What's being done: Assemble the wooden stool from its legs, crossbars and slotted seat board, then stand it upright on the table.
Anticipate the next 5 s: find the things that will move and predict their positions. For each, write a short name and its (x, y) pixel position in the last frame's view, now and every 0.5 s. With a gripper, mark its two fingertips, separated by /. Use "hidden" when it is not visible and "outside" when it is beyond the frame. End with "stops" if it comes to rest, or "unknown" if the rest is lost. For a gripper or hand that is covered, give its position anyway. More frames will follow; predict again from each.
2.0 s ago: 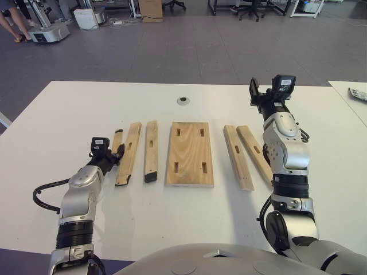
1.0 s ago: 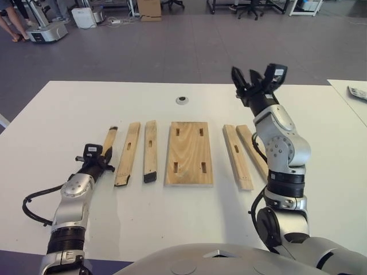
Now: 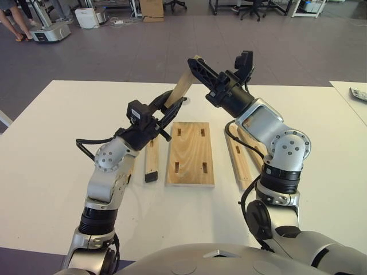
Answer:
short wooden crossbar: (181, 85) (229, 90) (239, 120) (246, 135) (244, 133) (243, 137) (243, 139) (242, 138) (236, 131) (225, 105) (213, 78)
plain wooden leg: (239, 157) (239, 157) (239, 157) (239, 157) (239, 156) (238, 158) (238, 159) (238, 157) (235, 147) (211, 129) (186, 110)
left gripper: (173, 91)/(184, 97) (119, 98)/(133, 100) (90, 107)/(106, 105) (92, 111)/(108, 109) (94, 108)/(110, 107) (94, 108)/(109, 107) (99, 112)/(114, 110) (98, 120)/(114, 118) (100, 115)/(114, 112) (123, 97)/(133, 95) (146, 78)/(152, 77)
right gripper: (188, 59)/(199, 58) (235, 70)/(244, 69) (242, 104)/(250, 102) (247, 119)/(255, 120) (243, 121)/(251, 122) (237, 141)/(246, 140) (232, 149)/(247, 145) (236, 165)/(253, 157) (241, 162)/(252, 153) (225, 149)/(234, 140) (208, 137)/(216, 127)

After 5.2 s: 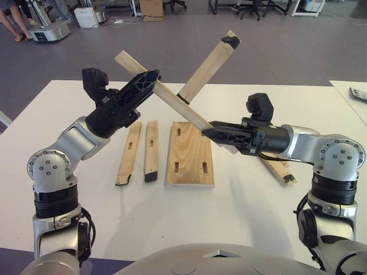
short wooden crossbar: (209, 68) (199, 63) (177, 70) (173, 97) (183, 120) (192, 143) (198, 149) (199, 152) stops
plain wooden leg: (177, 102) (169, 95) (151, 94) (144, 110) (152, 125) (159, 141) (166, 147) (165, 151) stops
wooden leg with black taped end: (151, 151) (151, 151) (151, 151) (151, 151) (151, 151) (151, 151) (151, 151) (151, 151) (148, 138) (145, 126) (146, 106)
left gripper: (155, 71)/(159, 70) (145, 67)/(150, 67) (132, 68)/(138, 71) (135, 87)/(141, 96) (150, 104)/(153, 117) (165, 122)/(164, 138) (171, 132)/(173, 150) (150, 164)/(162, 180) (143, 154)/(156, 163) (136, 143)/(150, 145) (136, 123)/(149, 121)
right gripper: (202, 132)/(209, 122) (203, 122)/(211, 116) (218, 99)/(227, 98) (238, 83)/(246, 83) (236, 84)/(244, 83) (234, 84)/(242, 83) (233, 83)/(242, 82) (235, 84)/(243, 83) (234, 85)/(243, 85) (234, 87)/(242, 87) (233, 89)/(241, 88)

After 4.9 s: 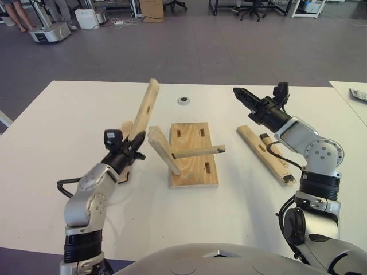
wooden leg with black taped end: (143, 116) (159, 63) (175, 22) (184, 29) (181, 31) (176, 21) (172, 11) (169, 13) (160, 15) (167, 24) (171, 30)
left gripper: (131, 134)/(144, 131) (156, 77)/(168, 82) (179, 36)/(190, 46) (187, 52)/(197, 60) (181, 57)/(191, 65) (172, 43)/(186, 57) (164, 29)/(180, 48) (153, 25)/(174, 48) (155, 36)/(171, 52) (163, 50)/(175, 64) (162, 61)/(175, 76)

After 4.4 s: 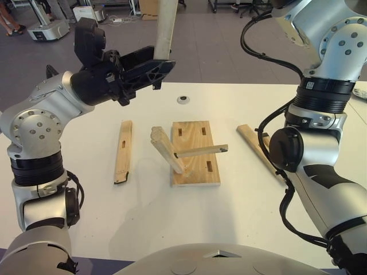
slotted wooden seat board: (194, 154) (194, 154) (194, 154) (194, 154) (194, 154) (194, 154) (194, 154) (194, 154) (192, 155) (190, 154) (185, 149)
short wooden crossbar: (201, 151) (201, 151) (201, 151) (201, 151) (201, 151) (201, 151) (201, 151) (201, 151) (199, 152) (196, 151) (188, 144)
plain wooden leg: (167, 150) (167, 150) (167, 150) (167, 150) (167, 150) (167, 150) (167, 150) (167, 150) (166, 151) (162, 149) (156, 143)
wooden leg with black taped end: (166, 23) (170, 29) (173, 34) (199, 56) (258, 103) (257, 129) (258, 112) (245, 132) (239, 143) (235, 142) (221, 137)
left gripper: (163, 48)/(175, 62) (162, 59)/(175, 74) (162, 70)/(174, 86) (150, 89)/(162, 102) (120, 120)/(134, 122) (129, 129)/(143, 132) (122, 129)/(136, 132) (122, 130)/(136, 133) (124, 127)/(138, 131) (126, 128)/(139, 131) (133, 130)/(145, 137)
right gripper: outside outside outside outside (263, 72)/(268, 64) (260, 112)/(265, 100) (266, 100)/(268, 84) (253, 118)/(252, 104) (248, 132)/(245, 116) (244, 131)/(241, 115) (225, 128)/(223, 113)

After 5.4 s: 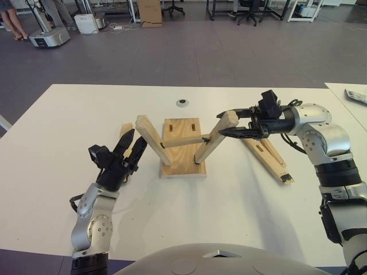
slotted wooden seat board: (182, 147) (184, 144) (185, 141) (183, 130) (183, 130) (184, 130) (184, 130) (184, 130) (186, 131) (173, 151) (164, 164)
short wooden crossbar: (186, 141) (184, 136) (184, 132) (192, 117) (192, 117) (192, 117) (192, 117) (193, 118) (198, 119) (191, 140) (185, 155)
plain wooden leg: (154, 141) (152, 132) (153, 128) (165, 121) (165, 121) (165, 121) (166, 120) (167, 120) (173, 122) (168, 152) (162, 171)
wooden leg with black taped end: (217, 137) (214, 136) (214, 132) (217, 109) (217, 109) (218, 109) (218, 109) (219, 109) (222, 107) (213, 122) (205, 133)
wooden leg with black-edged end: (124, 152) (124, 152) (124, 152) (124, 152) (124, 152) (124, 152) (124, 152) (124, 152) (123, 152) (118, 153) (114, 154)
left gripper: (134, 129)/(146, 136) (143, 131)/(156, 137) (147, 133)/(159, 137) (152, 129)/(165, 133) (119, 125)/(127, 119) (127, 126)/(135, 119) (135, 126)/(143, 120) (137, 125)/(144, 118) (144, 113)/(156, 107) (154, 110)/(171, 108) (125, 106)/(144, 105)
right gripper: (218, 132)/(217, 116) (216, 140)/(218, 125) (224, 132)/(225, 116) (250, 45)/(263, 42) (268, 15)/(278, 22) (236, 46)/(241, 59) (204, 76)/(205, 95) (195, 57)/(210, 52) (224, 66)/(242, 41) (223, 93)/(237, 72) (219, 76)/(230, 59)

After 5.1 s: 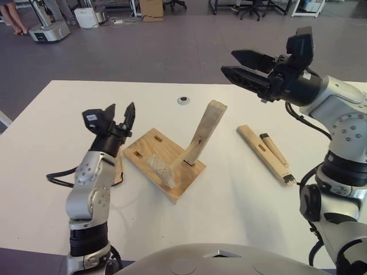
slotted wooden seat board: (164, 164) (164, 164) (209, 161) (209, 161) (209, 161) (202, 163) (199, 165) stops
short wooden crossbar: (185, 155) (185, 155) (245, 132) (243, 132) (243, 132) (224, 116) (211, 115) stops
plain wooden leg: (162, 171) (162, 171) (263, 147) (262, 147) (262, 147) (249, 120) (194, 109) (184, 107) stops
wooden leg with black taped end: (205, 133) (205, 133) (236, 109) (236, 108) (236, 108) (203, 103) (229, 113) (235, 115) stops
short wooden crossbar: (274, 150) (274, 150) (274, 150) (274, 150) (274, 150) (274, 150) (274, 150) (274, 150) (273, 151) (272, 149) (231, 16)
left gripper: (115, 104)/(133, 102) (114, 126)/(128, 133) (161, 152)/(170, 166) (145, 109)/(155, 121) (155, 123)/(164, 135) (169, 150)/(171, 167) (160, 147)/(168, 162) (143, 131)/(157, 139) (140, 126)/(155, 134) (128, 114)/(144, 117) (163, 26)/(181, 22)
right gripper: (221, 68)/(232, 52) (209, 107)/(219, 89) (212, 65)/(227, 49) (261, 123)/(267, 105) (253, 187)/(252, 166) (234, 156)/(239, 140) (230, 147)/(239, 133) (254, 138)/(271, 124) (264, 148)/(275, 140) (269, 151)/(276, 146) (222, 7)/(236, 0)

